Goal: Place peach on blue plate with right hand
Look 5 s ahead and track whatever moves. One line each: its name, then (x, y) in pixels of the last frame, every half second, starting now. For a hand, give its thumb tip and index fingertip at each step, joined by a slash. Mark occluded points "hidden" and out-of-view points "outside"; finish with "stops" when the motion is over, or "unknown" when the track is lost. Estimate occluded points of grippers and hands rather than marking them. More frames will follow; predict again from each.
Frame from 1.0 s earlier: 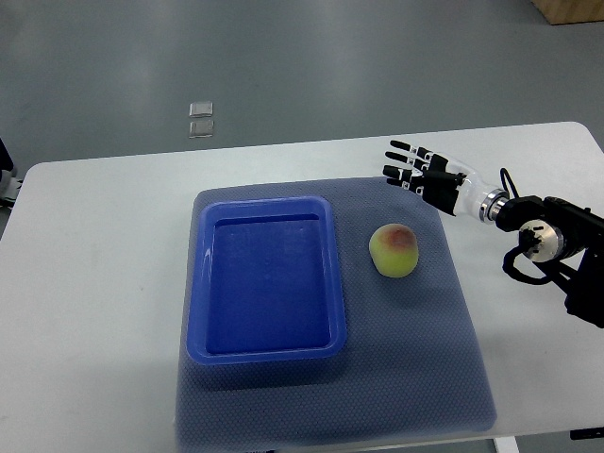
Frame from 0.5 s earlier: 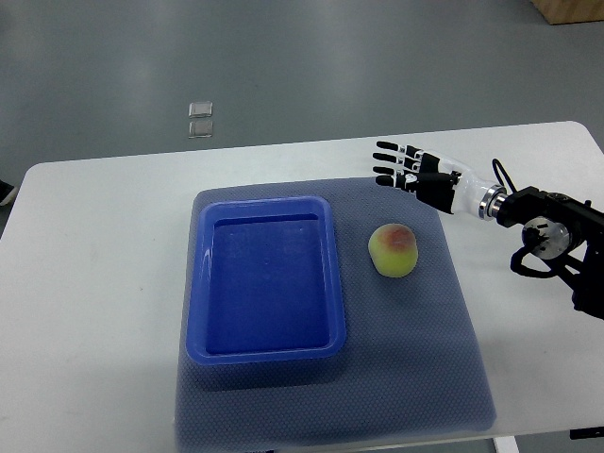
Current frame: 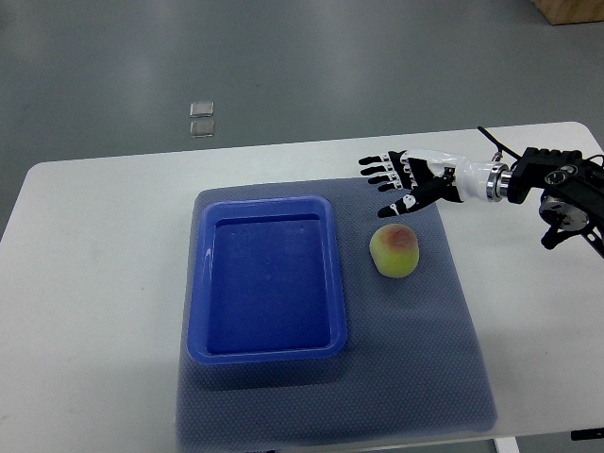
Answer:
yellow-red peach: (394, 250) (394, 250) (394, 250) (392, 250) (389, 251) (376, 235) (297, 219) (269, 256) (259, 274) stops
black and white robot hand: (378, 214)/(360, 161) (397, 241)/(357, 184) (409, 256)/(369, 199) (407, 268)/(370, 214) (403, 266)/(372, 223) (391, 250)/(361, 208) (313, 235)/(280, 192) (285, 270)/(250, 231) (275, 285)/(236, 242) (278, 265)/(238, 206) (297, 206)/(288, 151)

